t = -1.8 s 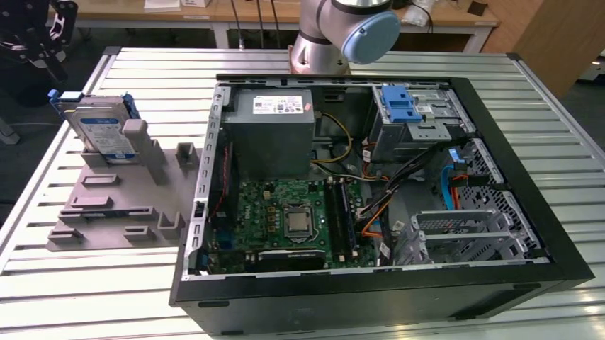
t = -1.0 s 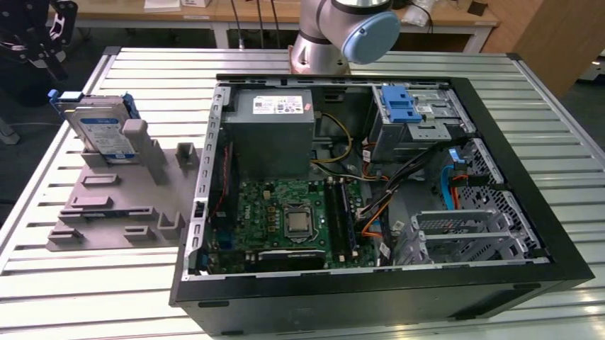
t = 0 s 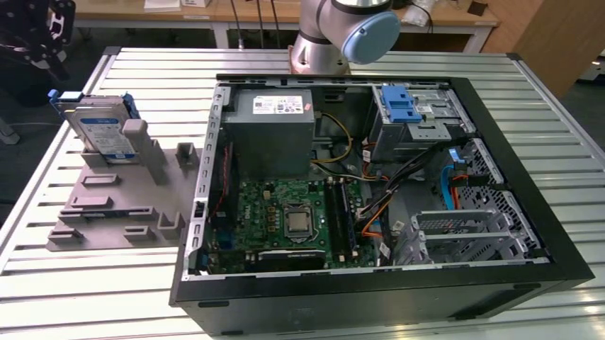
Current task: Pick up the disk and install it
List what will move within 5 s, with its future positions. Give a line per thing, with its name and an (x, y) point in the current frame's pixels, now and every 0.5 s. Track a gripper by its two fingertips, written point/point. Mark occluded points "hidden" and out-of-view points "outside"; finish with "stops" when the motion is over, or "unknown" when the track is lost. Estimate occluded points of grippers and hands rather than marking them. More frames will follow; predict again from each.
gripper: (62, 77)/(61, 77) (62, 78)/(62, 78) (63, 78)/(63, 79) (63, 79)/(63, 79) (64, 80)/(64, 80) (65, 81)/(65, 81) (65, 82)/(65, 82) (64, 82)/(64, 82) (67, 81)/(62, 87) (70, 81)/(61, 95) (73, 82)/(60, 103)

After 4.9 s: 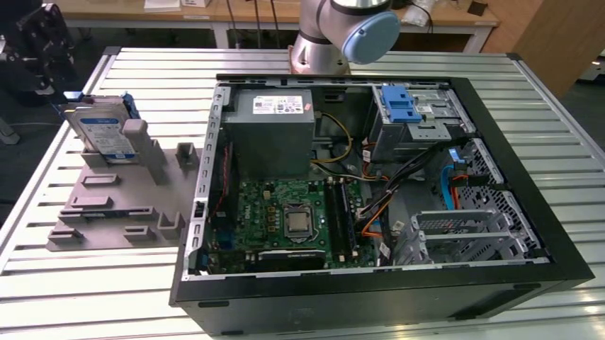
gripper: (72, 82)/(60, 101) (75, 86)/(63, 106) (76, 90)/(64, 110) (76, 90)/(64, 111) (78, 93)/(66, 113) (80, 96)/(68, 117) (81, 98)/(70, 119) (82, 99)/(71, 120) stops

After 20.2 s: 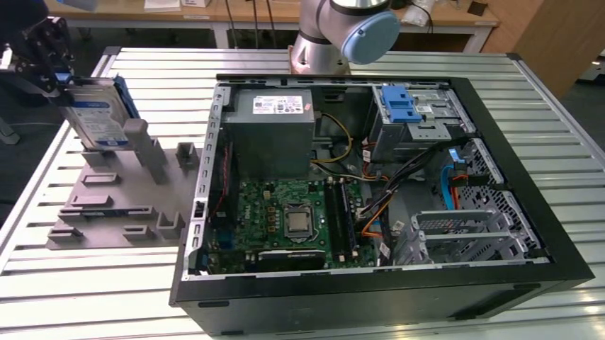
hard disk in blue caddy: (96, 112) (95, 111) (95, 109) (94, 108) (93, 106) (93, 105) (92, 103) (91, 101) (90, 99) stops
gripper: (72, 92)/(64, 104) (71, 91)/(63, 102) (69, 89)/(62, 100) (68, 87)/(61, 98) (67, 85)/(59, 96) (66, 83)/(58, 94) (65, 81)/(56, 92) (63, 79)/(55, 90) (62, 77)/(53, 88) (61, 75)/(52, 86) (59, 73)/(51, 84)

